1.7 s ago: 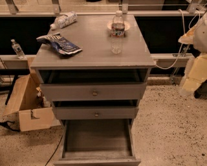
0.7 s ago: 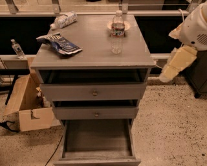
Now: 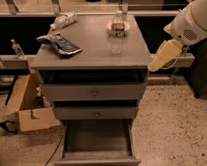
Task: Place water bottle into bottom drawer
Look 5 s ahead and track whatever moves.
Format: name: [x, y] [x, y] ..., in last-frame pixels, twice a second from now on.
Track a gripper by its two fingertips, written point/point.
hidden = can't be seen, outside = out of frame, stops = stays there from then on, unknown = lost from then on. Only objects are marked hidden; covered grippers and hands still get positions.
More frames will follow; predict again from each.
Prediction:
clear water bottle with red label: [118, 33] [118, 33] [118, 33] [118, 33] [118, 33] [118, 33] [118, 33] [117, 33] [119, 32] [125, 29] [129, 32]
robot gripper with yellow fingers: [151, 69]/[151, 61] [142, 63]/[143, 56] [129, 57]/[131, 50] [117, 51]/[120, 45] [112, 46]/[115, 39] [107, 41]/[111, 35] [106, 37]/[109, 31] [106, 35]/[109, 29] [111, 33]/[113, 27] [117, 31]/[119, 26] [122, 36]/[123, 29]

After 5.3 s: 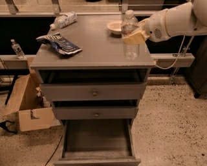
clear water bottle with red label: [130, 36] [129, 38] [130, 53] [131, 71] [130, 85] [128, 99] [124, 113] [120, 123] [117, 130] [116, 131] [116, 134]
robot gripper with yellow fingers: [123, 41]/[125, 32] [122, 43]/[123, 34] [122, 58]/[123, 49] [123, 75]/[124, 66] [122, 88]/[123, 80] [120, 101]/[122, 94] [117, 115]/[119, 108] [113, 124]/[115, 118] [110, 131]/[112, 125] [110, 131]/[111, 125] [110, 134]/[112, 129]

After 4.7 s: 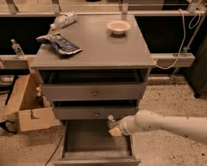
clear water bottle with red label: [116, 131] [116, 135] [116, 139] [115, 142] [114, 145] [113, 145] [113, 146] [113, 146] [113, 146] [115, 145] [119, 139]
robot gripper with yellow fingers: [109, 132]/[111, 126] [111, 135]/[112, 130] [110, 139]/[112, 133] [109, 142]/[111, 137] [109, 146]/[110, 140] [108, 146]/[110, 141] [108, 147]/[109, 142] [107, 147]/[109, 142] [106, 148]/[107, 141] [107, 149]/[107, 140] [110, 150]/[111, 139]

